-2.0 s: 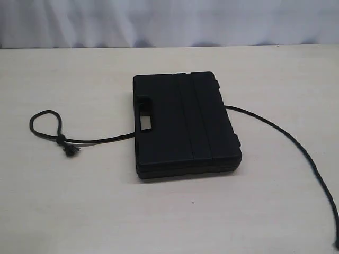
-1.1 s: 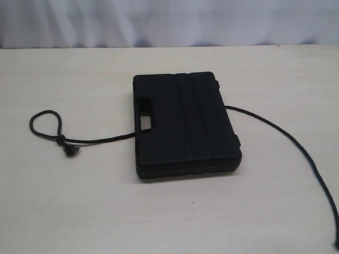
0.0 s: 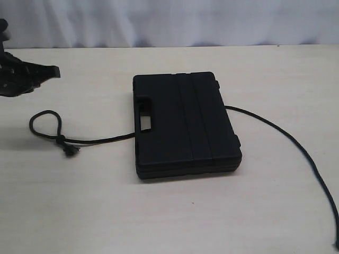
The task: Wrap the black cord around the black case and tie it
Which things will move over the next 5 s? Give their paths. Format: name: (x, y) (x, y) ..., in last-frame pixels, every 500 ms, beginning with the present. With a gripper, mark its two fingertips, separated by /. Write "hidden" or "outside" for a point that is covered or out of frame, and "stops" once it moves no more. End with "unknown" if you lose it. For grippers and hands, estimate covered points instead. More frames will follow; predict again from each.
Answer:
black plastic case: (185, 125) (185, 125) (185, 125) (185, 125) (185, 125) (190, 126) (193, 126) (190, 124) (175, 121) (160, 118) (159, 116)
black cord with loop: (183, 138) (183, 138) (183, 138) (183, 138) (183, 138) (185, 138) (187, 138) (186, 139) (182, 144) (178, 149) (178, 152)
robot's left gripper: (39, 83)/(39, 83) (82, 82)/(82, 82) (127, 105)/(127, 105) (125, 115)/(125, 115) (125, 122)/(141, 116) (146, 128)/(161, 121) (144, 128)/(160, 121) (151, 127)/(159, 122) (155, 112)/(162, 106) (148, 79)/(156, 74) (160, 70)/(169, 69)

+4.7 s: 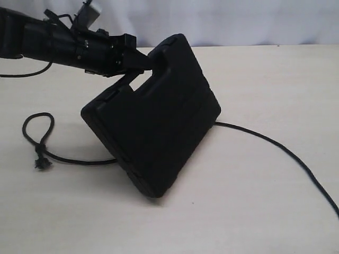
black plastic case: (155, 116) (161, 115) (168, 114) (174, 115) (176, 115) (175, 115) (174, 113) (171, 104) (168, 102) stops
black cord with loop: (176, 151) (179, 153) (181, 153) (181, 153) (181, 153) (181, 153) (180, 153) (174, 150) (171, 149) stops
robot's left gripper: (147, 69)/(155, 66) (169, 74)/(178, 73) (173, 61)/(183, 63) (190, 67)/(200, 69) (190, 67)/(201, 70) (190, 67)/(201, 70) (184, 61)/(195, 64) (185, 52)/(196, 55) (184, 53)/(195, 58) (184, 53)/(195, 58) (186, 54)/(197, 60)

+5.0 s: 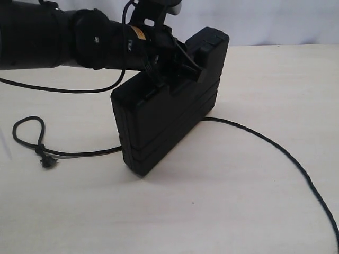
black plastic case: (168, 102) (157, 99) (146, 97) (143, 97) (146, 97) (146, 96) (144, 96) stops
black cord with loop: (170, 149) (159, 146) (148, 143) (144, 142) stops
robot's left gripper: (186, 54)/(197, 60) (178, 52)/(190, 57) (151, 44)/(164, 49) (149, 46)/(162, 47) (147, 46)/(160, 45) (140, 44)/(153, 42) (135, 44)/(148, 41) stops
robot's right gripper: outside outside outside outside outside outside (296, 83)/(299, 83) (206, 124)/(209, 123) (167, 132)/(169, 131) (149, 135)/(151, 133) (123, 144)/(178, 118)

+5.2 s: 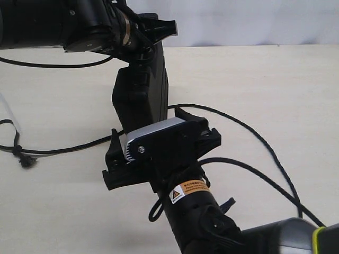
black plastic case: (144, 96) (146, 94) (148, 93) (149, 89) (151, 88) stops
black cord with loop: (145, 141) (145, 141) (145, 141) (145, 141) (145, 141) (145, 141) (145, 141) (147, 140) (150, 136) (166, 122) (173, 115)
robot's left gripper: (137, 43)/(150, 41) (141, 42)/(154, 40) (142, 43)/(155, 40) (143, 40)/(156, 38) (142, 40)/(155, 37) (128, 27)/(174, 18) outside/(34, 43) (1, 147)/(33, 136) (14, 149)/(24, 147) (55, 76)/(61, 82) (76, 70)/(78, 78)
robot's right gripper: (117, 133)/(176, 111) (116, 124)/(172, 105) (127, 107)/(179, 94) (128, 101)/(178, 87) (140, 103)/(170, 93) (143, 102)/(172, 93) (145, 103)/(173, 93) (144, 102)/(173, 93) (145, 102)/(174, 93) (143, 102)/(172, 93) (144, 104)/(172, 94)

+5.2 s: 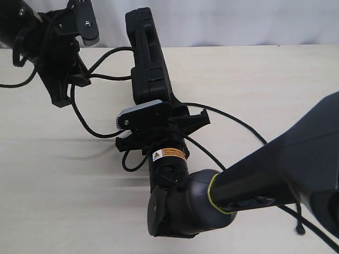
black cord with loop: (174, 114) (184, 111) (186, 109) (162, 130) (161, 130) (163, 129) (169, 115) (174, 111) (179, 110) (186, 110) (190, 112)
robot's left gripper: (86, 77)/(87, 84) (123, 64)/(125, 70) (131, 53)/(134, 59) (118, 36)/(128, 56) (41, 103)/(72, 111) (39, 117)/(61, 121) (58, 79)/(59, 80) (61, 82)/(62, 83) (81, 81)/(82, 82) (107, 72)/(108, 72) (127, 60)/(127, 61)

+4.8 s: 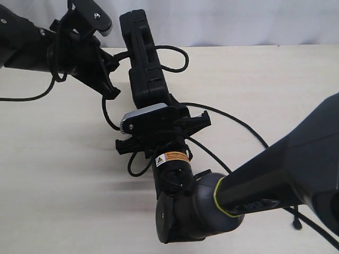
robot's left gripper: (116, 64)/(117, 65) (135, 58)/(135, 60) (131, 42)/(141, 68) outside/(142, 32) (83, 29)/(109, 26) (120, 42)/(153, 36) (131, 43)/(147, 39) (133, 42)/(146, 39) (133, 41)/(144, 38) stops
robot's right gripper: (140, 106)/(169, 96) (140, 105)/(168, 96) (140, 105)/(169, 96) (140, 105)/(169, 96) (140, 106)/(169, 96) (139, 106)/(168, 95) (140, 107)/(168, 96) (147, 132)/(178, 115) (180, 154)/(212, 130) (200, 106)/(229, 86) (201, 94)/(221, 56)

